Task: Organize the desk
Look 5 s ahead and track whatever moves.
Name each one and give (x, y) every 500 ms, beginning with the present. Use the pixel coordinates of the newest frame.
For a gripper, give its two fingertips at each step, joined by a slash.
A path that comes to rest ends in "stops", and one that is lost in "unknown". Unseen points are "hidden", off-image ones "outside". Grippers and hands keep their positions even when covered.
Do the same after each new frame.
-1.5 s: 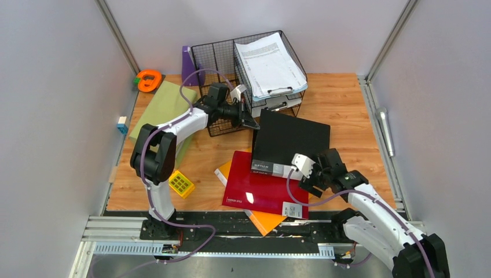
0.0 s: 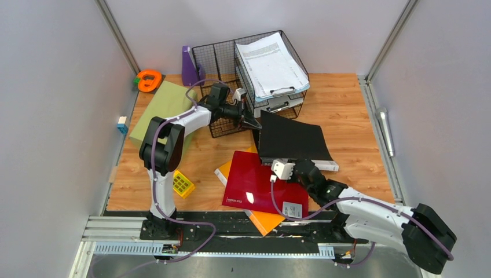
black clip folder: (295, 141) (281, 125) (266, 109) (251, 91) (230, 69) (231, 49) (234, 42) (231, 48) (229, 57) (227, 68) (228, 72)
robot's left gripper: (262, 128)/(262, 128) (249, 127)/(256, 126) (204, 95)/(224, 105) (146, 62)/(173, 62) (134, 69)/(160, 65) (147, 71)/(172, 69) (158, 74)/(181, 74) (161, 75)/(183, 76) (166, 75)/(187, 75) stops
robot's right gripper: (297, 164)/(299, 159) (299, 149)/(302, 144) (282, 126)/(285, 121) (260, 92)/(264, 89) (237, 70)/(241, 68) (237, 52)/(241, 51) (241, 36)/(245, 35) (235, 47)/(239, 47) (235, 58)/(240, 58) (229, 76)/(240, 73) (226, 69)/(239, 63)

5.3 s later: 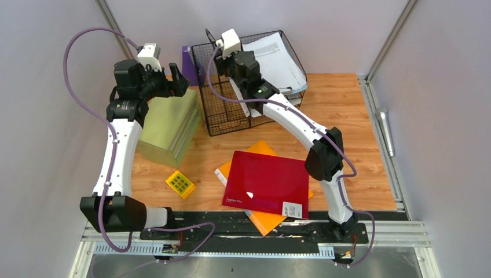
black clip folder: (229, 75) (228, 75) (230, 63) (232, 58) (234, 62) (234, 66) (233, 73) (229, 75) stops
robot's left gripper: (168, 80)/(189, 81) (169, 81)/(190, 83) (170, 84)/(191, 85) (172, 84)/(191, 85) (174, 86)/(193, 85) (175, 89)/(194, 88) (175, 91)/(194, 91) (202, 123)/(216, 135) (226, 153)/(233, 169) (230, 151)/(238, 167) (231, 152)/(239, 167)
robot's right gripper: (220, 57)/(232, 51) (224, 65)/(226, 64) (227, 52)/(229, 51) (234, 52)/(236, 51) (237, 57)/(239, 57) (232, 65)/(235, 65) (218, 75)/(239, 66) (240, 89)/(259, 66) (284, 178)/(292, 157) (285, 216)/(283, 191) (280, 221)/(277, 198)

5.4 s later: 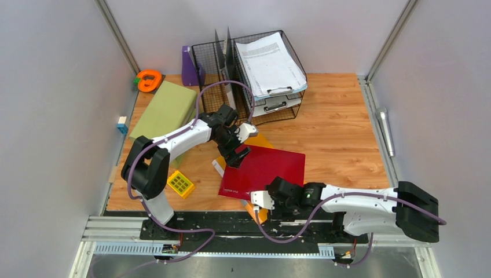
red folder: (262, 175) (259, 170) (257, 164) (253, 151) (258, 144) (260, 145) (262, 146) (269, 117) (261, 56) (249, 35) (246, 36)
robot's left gripper: (231, 152)/(239, 167) (230, 151)/(238, 167) (229, 147)/(234, 165) (238, 116)/(241, 141) (239, 128)/(238, 151) (242, 137)/(242, 138) (238, 136)/(238, 136) (228, 88)/(242, 109) (207, 44)/(226, 44) (236, 55)/(245, 41) (240, 59)/(244, 48)
robot's right gripper: (279, 210)/(278, 194) (280, 196)/(280, 195) (284, 183)/(284, 182) (280, 157)/(281, 156) (283, 150)/(283, 149) (288, 147)/(288, 144) (283, 140)/(283, 138) (290, 130)/(290, 130) (301, 55)/(302, 54) (265, 56)/(266, 55) (255, 62)/(256, 61)

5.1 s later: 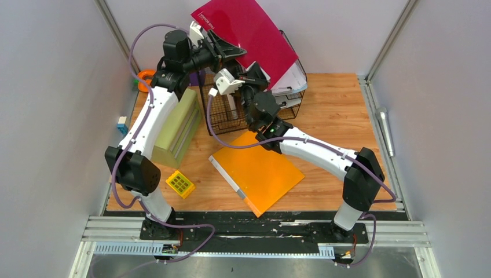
black clip folder: (229, 75) (229, 75) (229, 75) (229, 75) (229, 75) (229, 74) (235, 74) (235, 74) (235, 74) (236, 74) (241, 74)
red folder: (245, 37) (233, 32) (184, 11) (176, 22) (192, 41) (208, 41) (216, 37) (220, 42) (225, 51) (230, 60) (236, 70)
robot's left gripper: (241, 59)/(244, 50) (227, 49)/(227, 49) (176, 15)/(177, 15) (169, 36)/(170, 36) (190, 59)/(191, 59) (205, 58)/(206, 58) (211, 50)/(212, 50) (214, 63)/(216, 63) (223, 75)/(224, 75) (229, 84)/(230, 84) (220, 91)/(239, 92)
robot's right gripper: (255, 64)/(255, 63) (244, 84)/(259, 67) (266, 83)/(286, 65) (286, 81)/(310, 65) (292, 81)/(316, 66) (291, 86)/(315, 70) (289, 87)/(312, 72) (290, 88)/(313, 73) (289, 93)/(312, 78) (289, 95)/(311, 80) (287, 112)/(307, 95)

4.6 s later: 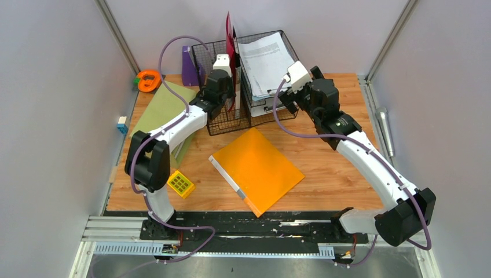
red folder: (231, 61) (237, 71) (229, 68) (229, 63) (228, 59) (229, 61) (232, 66) (231, 71) stops
robot's left gripper: (228, 84)/(231, 84) (220, 91)/(238, 92) (229, 80)/(231, 80) (225, 79)/(228, 79) (226, 77)/(229, 77) (230, 80)/(233, 80) (231, 83)/(234, 83) (220, 84)/(240, 89) (219, 100)/(236, 115) (218, 152)/(227, 168) (214, 152)/(224, 165)
robot's right gripper: (289, 95)/(311, 80) (287, 113)/(306, 96) (286, 115)/(306, 99) (285, 116)/(304, 100) (283, 120)/(300, 104) (283, 121)/(300, 104) (283, 121)/(300, 105) (283, 129)/(299, 112) (273, 166)/(283, 145) (275, 201)/(275, 178) (271, 204)/(269, 182)

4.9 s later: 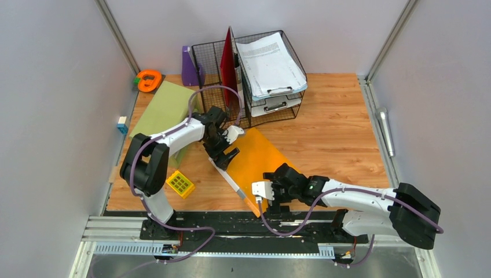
orange folder: (257, 172) (257, 170) (256, 168) (256, 166) (259, 168) (261, 167) (264, 161) (269, 156) (270, 161) (265, 174) (265, 174)
robot's left gripper: (215, 155)/(225, 169) (214, 149)/(224, 161) (216, 150)/(225, 161) (225, 139)/(228, 146) (223, 147)/(224, 151) (222, 151)/(223, 153) (224, 150)/(224, 150) (227, 145)/(227, 145) (227, 138)/(227, 138) (232, 132)/(232, 132) (216, 143)/(223, 159)
robot's right gripper: (273, 206)/(271, 183) (271, 201)/(269, 180) (270, 201)/(269, 180) (270, 200)/(269, 180) (275, 205)/(274, 185) (283, 204)/(282, 182) (292, 198)/(293, 176) (294, 194)/(295, 174) (287, 204)/(287, 182) (284, 198)/(286, 176) (280, 180)/(288, 161)

